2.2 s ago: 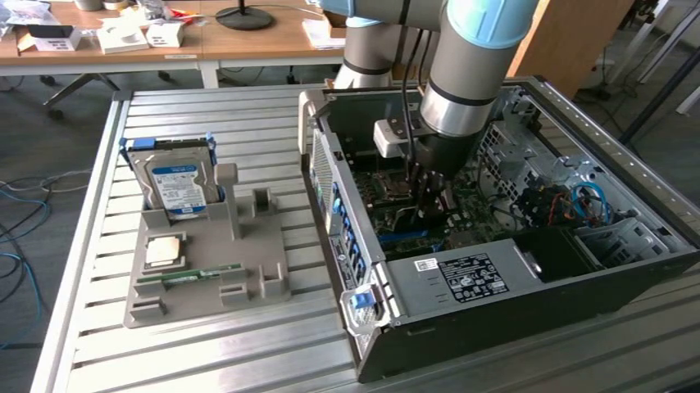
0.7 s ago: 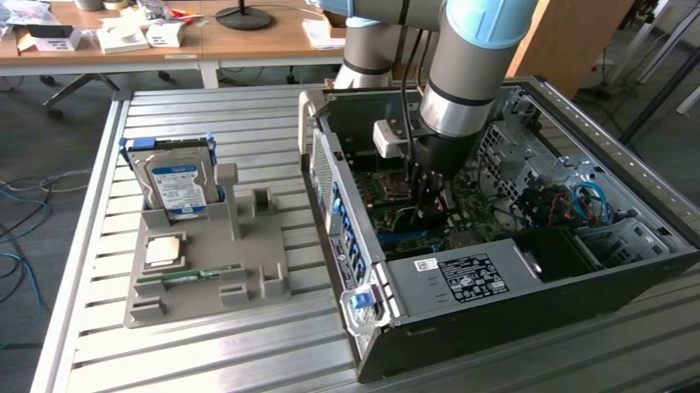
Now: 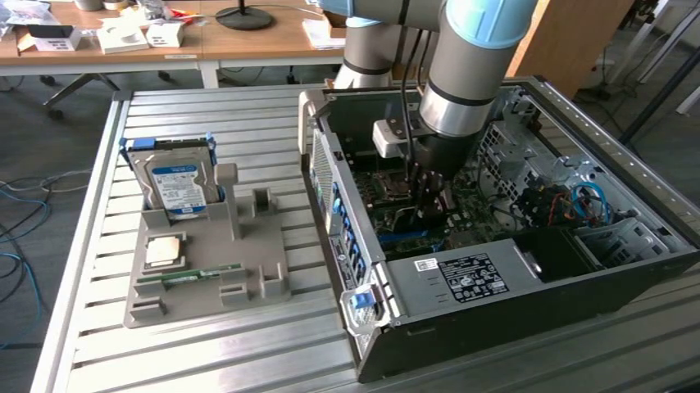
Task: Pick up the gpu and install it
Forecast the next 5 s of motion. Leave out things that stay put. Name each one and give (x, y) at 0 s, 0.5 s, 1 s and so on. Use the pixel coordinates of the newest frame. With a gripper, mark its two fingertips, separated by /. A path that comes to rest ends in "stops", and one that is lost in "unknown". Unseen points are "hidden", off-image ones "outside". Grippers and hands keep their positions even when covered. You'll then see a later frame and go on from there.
robot gripper: (413, 223)/(415, 216) (413, 223)/(415, 216) (413, 223)/(414, 216) (412, 223)/(413, 216) (412, 223)/(413, 215) (412, 224)/(413, 214) (412, 225)/(413, 213) (413, 223)/(413, 211) (415, 219)/(414, 206) (417, 214)/(416, 201) (418, 208)/(417, 195)

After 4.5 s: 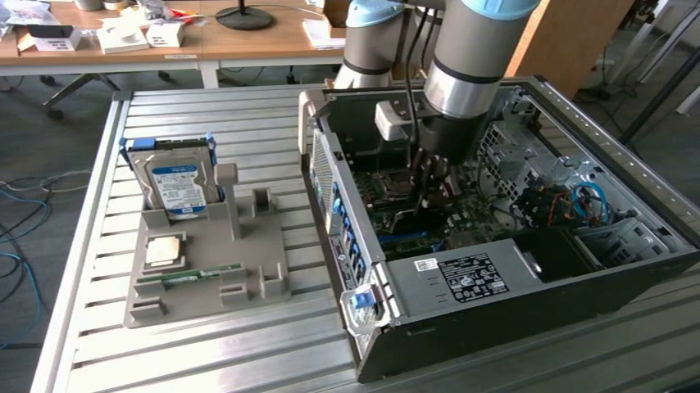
robot gripper: (417, 214)/(416, 201) (418, 208)/(417, 195) (420, 202)/(419, 189) (422, 197)/(420, 184) (423, 192)/(421, 179) stops

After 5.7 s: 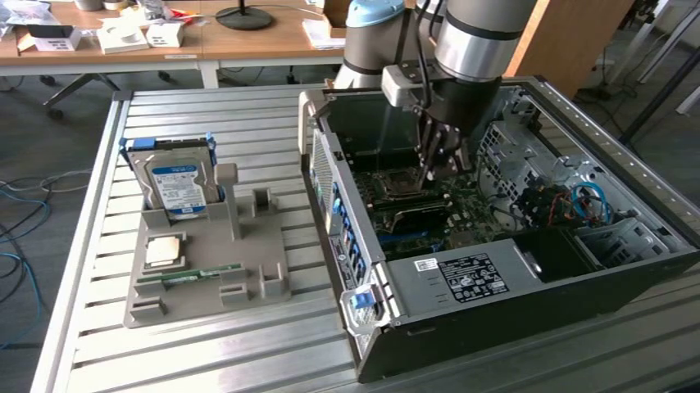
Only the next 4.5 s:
robot gripper: (420, 190)/(420, 186) (419, 192)/(419, 187) (417, 192)/(417, 188) (413, 192)/(413, 188) (412, 194)/(412, 189) (411, 195)/(411, 191) (410, 196)/(410, 192) (409, 198)/(409, 193) stops

